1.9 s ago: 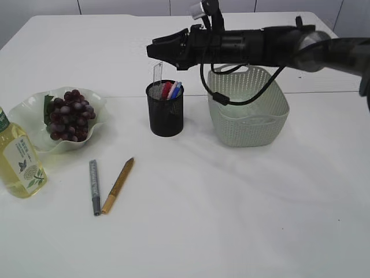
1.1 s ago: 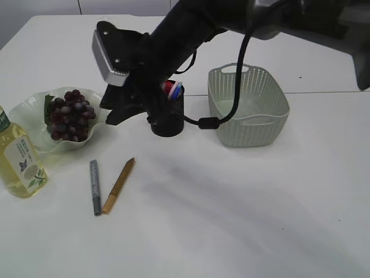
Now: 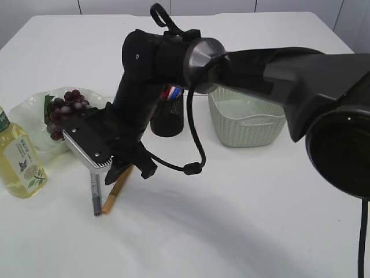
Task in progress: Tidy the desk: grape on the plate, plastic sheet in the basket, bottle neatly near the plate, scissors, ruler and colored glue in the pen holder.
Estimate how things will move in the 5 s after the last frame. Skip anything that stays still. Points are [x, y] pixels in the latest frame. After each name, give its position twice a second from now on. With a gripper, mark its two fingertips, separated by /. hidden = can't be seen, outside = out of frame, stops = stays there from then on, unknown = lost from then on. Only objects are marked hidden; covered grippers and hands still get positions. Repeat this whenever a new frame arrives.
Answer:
gold glitter glue pen: [118, 186] [118, 186] [118, 186] [120, 187] [125, 188] [129, 189] [132, 168] [144, 113] [161, 56] [167, 25] [162, 29]
robot's right gripper: [107, 181]/[97, 170] [119, 192]/[106, 180] [119, 189]/[106, 177] [124, 195]/[111, 183] [127, 197]/[116, 185] [125, 196]/[121, 190] [129, 173]/[127, 170] [130, 113]/[129, 110] [163, 41]/[163, 38] [158, 16]/[159, 15] [157, 14]/[158, 13]

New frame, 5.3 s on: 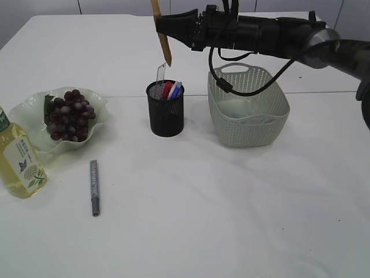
gold glitter glue pen: [161, 31] [135, 42] [161, 56] [161, 59] [160, 61] [160, 57] [151, 63] [153, 63] [157, 81] [160, 100] [162, 110]
robot's right gripper: [157, 23]/[158, 22] [132, 35]/[133, 34] [157, 51]/[157, 49] [157, 53]/[157, 51] [157, 60]/[158, 58] [156, 50]/[157, 49] [147, 57]/[149, 55] [150, 56]/[152, 54] [151, 56]/[154, 52] [160, 30]/[165, 31] [192, 12]/[200, 15]

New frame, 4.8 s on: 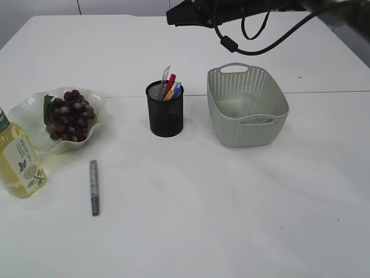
robot's left gripper: outside outside outside outside outside outside outside outside outside [4, 157]/outside [31, 179]/[11, 187]
robot's right gripper: [170, 16]/[176, 18] [209, 23]/[219, 26] outside [275, 1]/[303, 4] [335, 5]/[368, 6] outside [363, 5]/outside [362, 35]/outside outside outside outside

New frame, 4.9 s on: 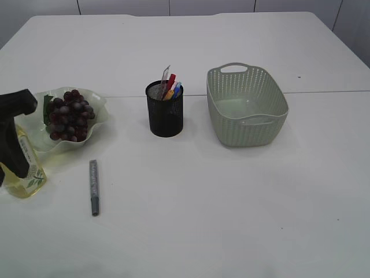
robot's left gripper: [27, 178]/[7, 185] [40, 185]/[20, 192] [55, 179]/[31, 187] [71, 185]/[48, 191] [100, 179]/[71, 189] [108, 181]/[80, 192] [112, 191]/[86, 202] [113, 195]/[90, 203] [113, 194]/[91, 201] [112, 192]/[93, 198] [96, 203]/[85, 206]

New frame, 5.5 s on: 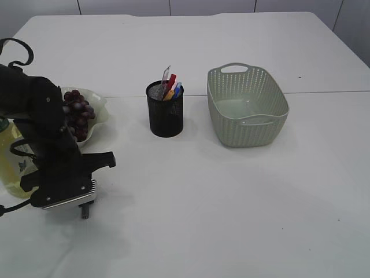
silver glitter glue pen: [86, 190] [86, 201] [90, 207] [109, 171] [140, 125] [176, 87] [190, 42] [183, 28] [178, 35] [179, 46] [178, 63]
robot's left gripper: [93, 205]/[88, 206] [96, 215]/[91, 218] [107, 219]/[104, 223] [126, 180]/[124, 183] [160, 121]/[160, 124] [195, 82]/[196, 83] [207, 25]/[209, 26] [188, 18]/[190, 19] [188, 24]/[190, 25] [189, 34]/[191, 35] [189, 47]/[191, 49]

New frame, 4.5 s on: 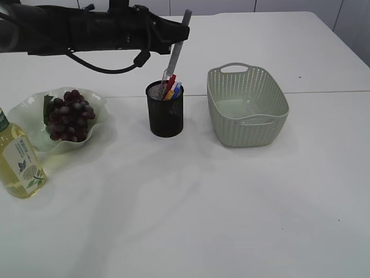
silver glitter glue pen: [179, 45] [178, 62] [172, 64] [171, 63] [170, 66] [170, 79] [166, 93] [164, 102] stops
robot's left gripper: [189, 33]/[191, 34] [189, 47]/[191, 49] [185, 47]/[187, 49] [184, 47]/[186, 49] [181, 46]/[184, 48] [179, 44]/[186, 49] [180, 47]/[186, 54] [184, 40]/[188, 49] [175, 65]/[173, 76] [142, 78]/[139, 89] [103, 96]/[106, 103]

